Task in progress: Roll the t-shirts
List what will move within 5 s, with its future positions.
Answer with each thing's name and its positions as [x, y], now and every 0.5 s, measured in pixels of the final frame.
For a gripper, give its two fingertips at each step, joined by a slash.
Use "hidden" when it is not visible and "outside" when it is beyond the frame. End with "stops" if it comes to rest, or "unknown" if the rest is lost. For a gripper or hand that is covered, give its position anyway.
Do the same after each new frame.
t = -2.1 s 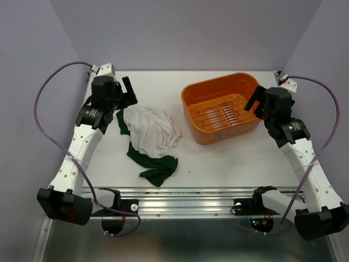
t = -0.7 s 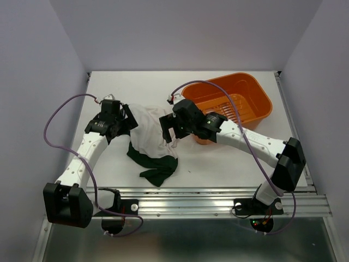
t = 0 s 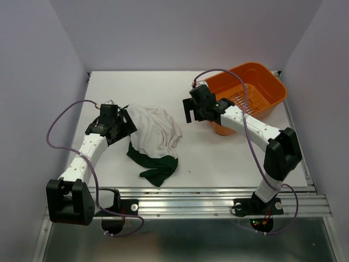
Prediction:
white t-shirt with green sleeves: [151, 141] [151, 141] [151, 141] [149, 140] [147, 140] [142, 139] [142, 139] [147, 138] [149, 128] [149, 123] [148, 123]
orange plastic basket: [244, 98] [243, 98] [243, 98] [243, 98] [243, 98] [243, 98] [243, 98] [243, 97] [249, 95] [259, 89] [260, 88]
robot's left gripper: [120, 138]/[135, 130] [126, 152]/[137, 144] [134, 153]/[134, 153] [129, 116]/[129, 116] [116, 113]/[116, 113] [108, 117]/[120, 108] [115, 142]/[128, 133] [131, 152]/[142, 144] [133, 128]/[144, 122] [132, 125]/[143, 119] [122, 130]/[135, 123]
robot's right gripper: [189, 117]/[207, 113] [183, 120]/[200, 116] [178, 125]/[195, 121] [160, 171]/[176, 164] [168, 148]/[184, 147] [166, 140]/[181, 139] [174, 135]/[174, 135] [172, 132]/[187, 131] [192, 113]/[208, 114] [201, 101]/[217, 103] [195, 104]/[211, 105]

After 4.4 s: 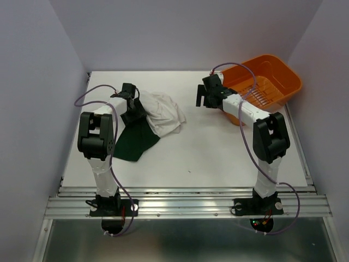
white t-shirt with green sleeves: [149, 123] [148, 123] [148, 123] [150, 118] [153, 114] [149, 108] [146, 102] [150, 103] [159, 119] [161, 123] [161, 122]
robot's left gripper: [133, 125]/[144, 119] [124, 125]/[137, 119] [120, 156]/[134, 146] [131, 147]/[135, 144] [132, 120]/[132, 120] [130, 109]/[130, 109] [117, 86]/[117, 86] [90, 53]/[90, 53] [101, 84]/[101, 84] [102, 94]/[102, 94] [102, 95]/[102, 95]
robot's right gripper: [201, 103]/[217, 105] [195, 100]/[211, 101] [190, 115]/[205, 116] [189, 121]/[205, 122] [184, 123]/[198, 125] [179, 122]/[182, 122] [183, 104]/[183, 104] [218, 53]/[218, 53] [202, 80]/[208, 80] [184, 121]/[196, 120] [172, 166]/[181, 161]

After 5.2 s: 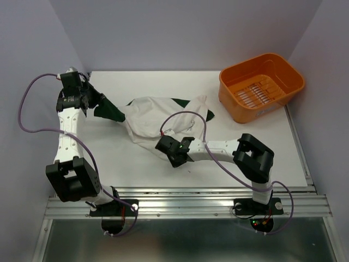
white t-shirt with green sleeves: [161, 122] [164, 124] [168, 125] [168, 125] [168, 126] [168, 126] [166, 121] [166, 120] [170, 128] stops
robot's left gripper: [103, 97]/[103, 97] [108, 87]/[108, 87] [123, 135]/[123, 135] [122, 137]/[122, 137] [122, 138]/[122, 138] [122, 137]/[122, 137] [120, 133]/[120, 133] [109, 101]/[109, 101] [120, 133]/[120, 133] stops
robot's right gripper: [177, 162]/[177, 162] [205, 110]/[205, 110] [221, 140]/[230, 141] [214, 146]/[224, 151] [212, 151]/[221, 161] [211, 151]/[217, 158] [210, 145]/[210, 145] [210, 113]/[210, 113] [219, 153]/[227, 160] [216, 159]/[222, 167] [211, 152]/[214, 158]

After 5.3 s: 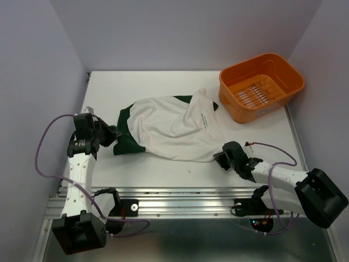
white t-shirt with green sleeves: [170, 128] [167, 122] [155, 97] [155, 90] [143, 105] [143, 130] [156, 143] [169, 145] [171, 141] [171, 141] [173, 139]
robot's left gripper: [120, 133]/[120, 133] [117, 122]/[117, 122] [90, 60]/[90, 60] [52, 20]/[52, 20] outside outside [117, 53]/[117, 53] [135, 69]/[135, 69] [133, 70]/[133, 70] [133, 76]/[133, 76] [134, 74]/[134, 74]
robot's right gripper: [214, 155]/[214, 156] [213, 134]/[213, 134] [226, 79]/[226, 79] [256, 53]/[256, 53] [280, 63]/[280, 63] [269, 82]/[269, 82] [228, 117]/[228, 117] [231, 113]/[231, 113] [228, 104]/[228, 104] [227, 103]/[227, 103] [230, 96]/[230, 96]

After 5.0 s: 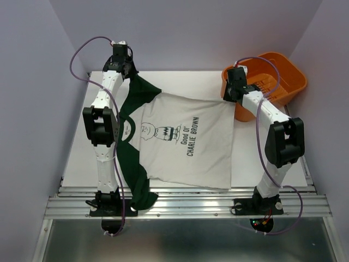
white t-shirt with green sleeves: [173, 139] [175, 136] [175, 136] [175, 142] [175, 148] stops
robot's left gripper: [134, 74]/[134, 74] [135, 71]/[135, 71] [135, 74]/[135, 74] [131, 97]/[131, 97] [140, 126]/[140, 126] [137, 129]/[137, 129] [136, 130]/[136, 130] [133, 146]/[144, 137] [126, 132]/[135, 125] [126, 150]/[132, 145] [126, 150]/[132, 145]
robot's right gripper: [229, 97]/[229, 97] [228, 89]/[228, 89] [230, 93]/[230, 93] [232, 104]/[232, 104] [232, 111]/[232, 111] [232, 113]/[232, 113] [232, 118]/[232, 118] [226, 122]/[236, 126] [221, 122]/[232, 126] [205, 131]/[216, 134] [199, 133]/[210, 135]

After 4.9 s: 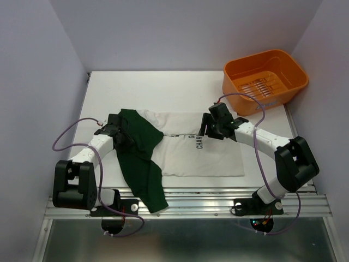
white t-shirt with green sleeves: [175, 150] [175, 150] [175, 150] [175, 150] [175, 150] [175, 150] [174, 148] [169, 137] [167, 126] stops
robot's left gripper: [126, 150]/[132, 145] [128, 147]/[128, 147] [126, 144]/[126, 144] [126, 148]/[126, 148] [126, 158]/[130, 153] [120, 126]/[125, 121] [130, 128]/[134, 125] [127, 111]/[130, 108] [123, 96]/[128, 93] [110, 93]/[116, 89] [104, 129]/[110, 124]
robot's right gripper: [199, 133]/[210, 135] [199, 133]/[210, 135] [199, 133]/[210, 135] [199, 133]/[210, 136] [199, 133]/[210, 136] [195, 127]/[206, 129] [191, 120]/[202, 122] [190, 113]/[201, 114] [189, 99]/[200, 100] [195, 103]/[206, 104] [206, 132]/[218, 135]

